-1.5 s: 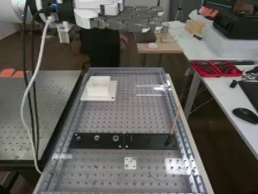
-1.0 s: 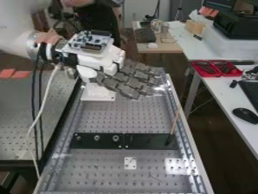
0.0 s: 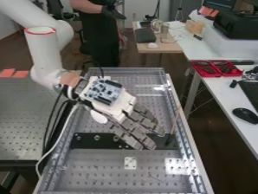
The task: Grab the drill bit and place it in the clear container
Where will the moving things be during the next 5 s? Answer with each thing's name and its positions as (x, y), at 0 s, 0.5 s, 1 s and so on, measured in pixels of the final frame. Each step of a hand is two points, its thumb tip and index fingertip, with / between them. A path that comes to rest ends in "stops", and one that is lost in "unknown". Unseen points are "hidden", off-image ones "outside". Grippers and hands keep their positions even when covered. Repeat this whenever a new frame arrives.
five-fingered robot hand: (136, 123)/(156, 123) (139, 126)/(157, 126) (143, 129)/(158, 129) (147, 132)/(159, 131) (147, 132)/(158, 132) (149, 131)/(160, 130) (150, 132)/(157, 132) (150, 132)/(156, 133) (150, 132)/(154, 133) stops

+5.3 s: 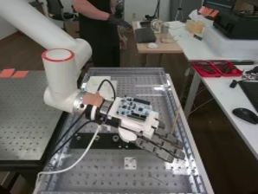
small thin drill bit: hidden hidden hidden hidden hidden hidden (143, 90) (141, 86) (139, 81) stops
five-fingered robot hand: (148, 132)/(152, 132) (148, 132)/(152, 132) (148, 131)/(152, 132) (148, 131)/(152, 132) (149, 128)/(153, 128) (149, 118)/(152, 118) (144, 97)/(148, 97) (140, 83)/(143, 82) (137, 78)/(141, 78) stops

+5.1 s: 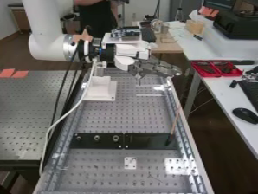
small thin drill bit: (140, 81) (140, 81) (140, 81) (140, 80) (140, 80) (140, 80) (140, 79) (141, 73) (144, 65) (148, 71) (153, 82)
five-fingered robot hand: (138, 78)/(141, 78) (138, 78)/(142, 77) (138, 78)/(142, 77) (138, 77)/(142, 77) (138, 77)/(142, 76) (138, 77)/(142, 76) (138, 76)/(142, 75) (139, 70)/(143, 69) (142, 63)/(146, 62) (146, 68)/(149, 67) (151, 79)/(155, 79)

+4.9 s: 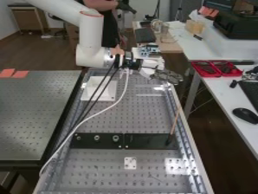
small thin drill bit: (153, 82) (153, 83) (152, 85) (151, 90) stops
five-fingered robot hand: (151, 79)/(155, 79) (151, 79)/(155, 79) (151, 80)/(161, 79) (147, 74)/(169, 70) (137, 54)/(168, 42) (127, 47)/(163, 29) (124, 47)/(161, 24) stops

